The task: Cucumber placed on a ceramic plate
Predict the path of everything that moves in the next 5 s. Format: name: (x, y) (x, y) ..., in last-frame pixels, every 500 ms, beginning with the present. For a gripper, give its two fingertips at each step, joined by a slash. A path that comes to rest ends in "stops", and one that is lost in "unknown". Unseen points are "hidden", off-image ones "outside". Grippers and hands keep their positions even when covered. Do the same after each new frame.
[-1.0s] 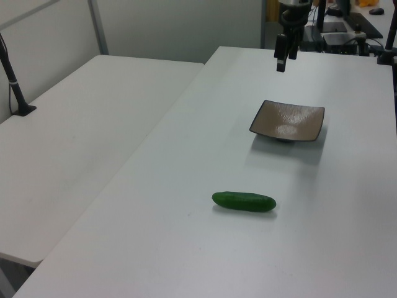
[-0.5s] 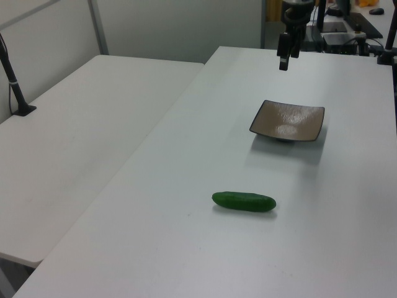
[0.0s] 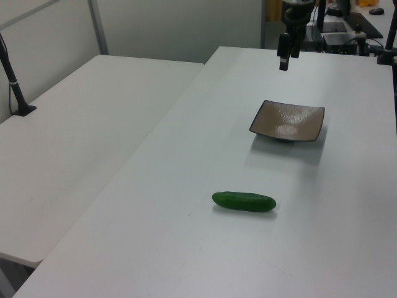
green cucumber: (244, 202) (244, 202) (244, 202) (244, 202) (244, 202) (244, 202) (244, 202) (243, 201) (240, 193) (244, 156) (258, 119)
gripper: (295, 59)/(284, 71) (293, 58)/(282, 70) (281, 79)/(273, 91) (263, 128)/(259, 144) (257, 172)/(255, 191) (257, 186)/(255, 208) (255, 192)/(254, 211) (255, 199)/(254, 209) (252, 192)/(251, 202) (256, 157)/(254, 166) (269, 114)/(266, 122)

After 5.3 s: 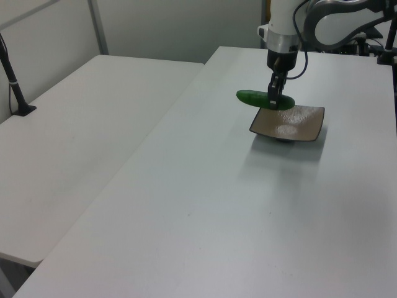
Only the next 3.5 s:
green cucumber: (265, 100) (281, 105) (288, 117) (289, 123) (289, 123) (288, 126) stops
gripper: (277, 102)/(273, 109) (294, 105)/(291, 112) (302, 114)/(298, 125) (299, 110)/(294, 126) (294, 81)/(285, 94) (302, 55)/(292, 65) stops

